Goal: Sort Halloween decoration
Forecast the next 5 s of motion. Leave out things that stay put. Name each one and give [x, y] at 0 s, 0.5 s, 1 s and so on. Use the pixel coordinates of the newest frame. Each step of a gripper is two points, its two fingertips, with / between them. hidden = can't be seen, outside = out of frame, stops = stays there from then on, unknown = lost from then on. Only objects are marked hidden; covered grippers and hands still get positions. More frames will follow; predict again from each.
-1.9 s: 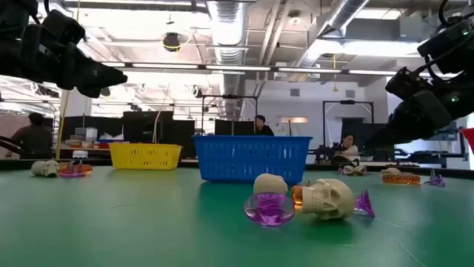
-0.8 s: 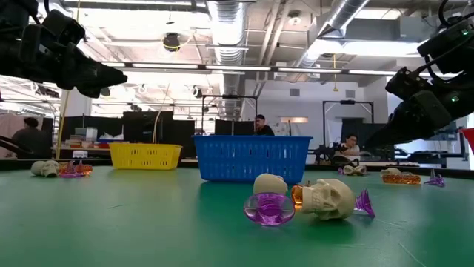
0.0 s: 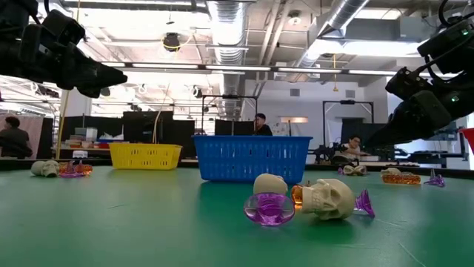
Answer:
robot's left gripper: [126, 80]/[123, 77] [126, 80]/[123, 77] [126, 80]/[123, 77] [130, 70]/[128, 65] [145, 61]/[144, 56] [185, 65]/[185, 62] [190, 58]/[191, 55] [188, 66]/[189, 63] stops
robot's right gripper: [365, 149]/[364, 150] [365, 149]/[364, 150] [365, 149]/[364, 150] [351, 124]/[351, 125] [318, 72]/[319, 74] [340, 132]/[347, 132] [361, 157]/[370, 155] [362, 167]/[370, 165] [364, 169]/[371, 167] [366, 168]/[370, 167] [369, 168]/[370, 168]

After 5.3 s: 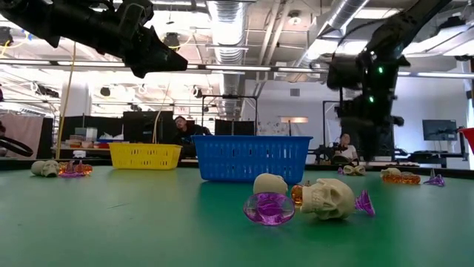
purple gem ring: [368, 163] [312, 128] [270, 134] [267, 172] stops
purple gem ring: hidden hidden hidden hidden hidden hidden hidden hidden [260, 131] [256, 127] [252, 153]
robot's right gripper: [365, 159]/[365, 159] [303, 118]/[303, 118] [273, 130]/[273, 131] [266, 110]/[266, 112] [273, 138]/[277, 139] [264, 159]/[269, 160] [267, 171]/[271, 171] [275, 169]/[275, 169] [265, 134]/[265, 134] [258, 116]/[257, 117] [257, 123]/[257, 124]

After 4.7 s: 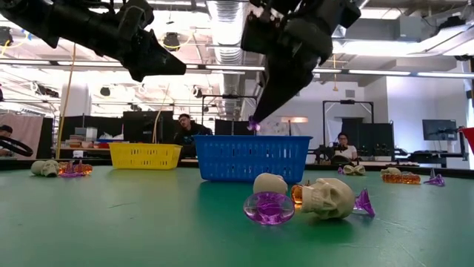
purple gem ring: [253, 124] [250, 172] [250, 172] [250, 172] hidden [250, 172] stops
small beige skull: [270, 188] [270, 188] [270, 188] [270, 188] [270, 188] [271, 188] [308, 128] hidden hidden hidden hidden
robot's left gripper: [186, 72]/[187, 69] [186, 72]/[187, 69] [171, 92]/[170, 87] [172, 56]/[169, 49] [172, 57]/[169, 50] [171, 61]/[169, 55] [171, 61]/[169, 55] [171, 62]/[169, 56] stops
robot's right gripper: [257, 120]/[256, 121] [257, 121]/[257, 123] [273, 85]/[269, 97] [271, 115]/[254, 122] [278, 197]/[253, 185] [280, 207]/[261, 195] [298, 139]/[284, 139] outside outside outside/[469, 99] [413, 159]/[414, 156]

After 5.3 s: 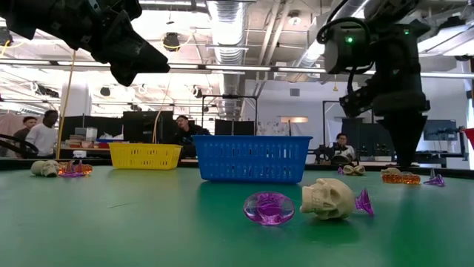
orange translucent pumpkin: [410, 179] [410, 179] [403, 169] [351, 138] [234, 78] [168, 103] hidden hidden hidden hidden hidden
robot's left gripper: [170, 67]/[168, 61] [169, 70]/[167, 64] [169, 70]/[167, 65] [169, 70]/[167, 65] [169, 70]/[167, 65] [165, 77]/[163, 72] [159, 91]/[157, 90] [151, 68]/[150, 66] [123, 139]/[119, 136] [84, 146]/[80, 144] [74, 169]/[71, 170]
robot's right gripper: [407, 169]/[409, 166] [415, 183]/[415, 179] [416, 185]/[416, 182] [355, 138]/[355, 139] [226, 67]/[229, 71] [160, 96]/[164, 99] [158, 127]/[165, 130] [207, 81]/[208, 94] [289, 58]/[276, 76] [286, 55]/[279, 66] [284, 64]/[277, 74]

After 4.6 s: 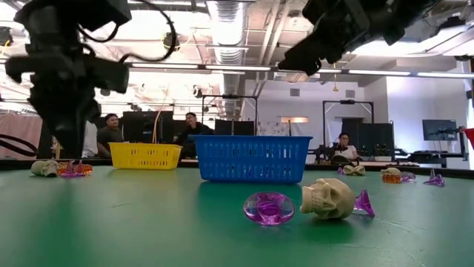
purple gem ring: [70, 171] [67, 172] [64, 173] [64, 173] [63, 173] [63, 173] [63, 173] [72, 167] [123, 138] [175, 108] [219, 84]
robot's left gripper: [77, 155]/[74, 154] [76, 169]/[72, 169] [74, 169]/[70, 169] [72, 170]/[65, 170] [80, 144]/[71, 141] [71, 160]/[62, 159] [63, 177]/[52, 178] [61, 179]/[54, 180] [76, 174]/[75, 174] [171, 123]/[171, 123] [219, 92]/[219, 92]
robot's right gripper: [285, 56]/[278, 67] [283, 63]/[277, 73] [283, 62]/[276, 72] [282, 61]/[276, 72] [282, 61]/[276, 72] [283, 62]/[276, 72] [283, 62]/[276, 72] [283, 62]/[276, 72] [283, 62]/[277, 73] [288, 69]/[282, 82] [284, 78]/[277, 91]

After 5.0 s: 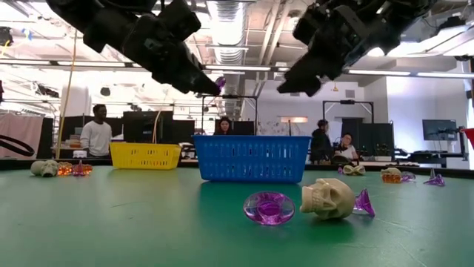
small beige skull: [49, 169] [49, 169] [49, 169] [49, 169] [50, 169] [53, 167] [53, 161] [70, 150] [164, 100] [286, 117] [404, 182]
robot's left gripper: [219, 92]/[219, 92] [231, 94]/[228, 90] [124, 118]/[117, 116] [81, 135]/[75, 136] [57, 159]/[49, 161] [53, 177]/[47, 179] [45, 179]/[41, 180] [67, 159]/[61, 158] [179, 97]/[176, 94] [309, 12]/[308, 10] outside
robot's right gripper: [284, 78]/[277, 91] [278, 84]/[271, 95] [277, 83]/[269, 93] [277, 83]/[269, 93] [277, 83]/[269, 93] [276, 83]/[269, 93] [276, 82]/[268, 92] [276, 82]/[268, 92] [280, 84]/[272, 94] [325, 39]/[315, 59] [400, 25]/[386, 48]

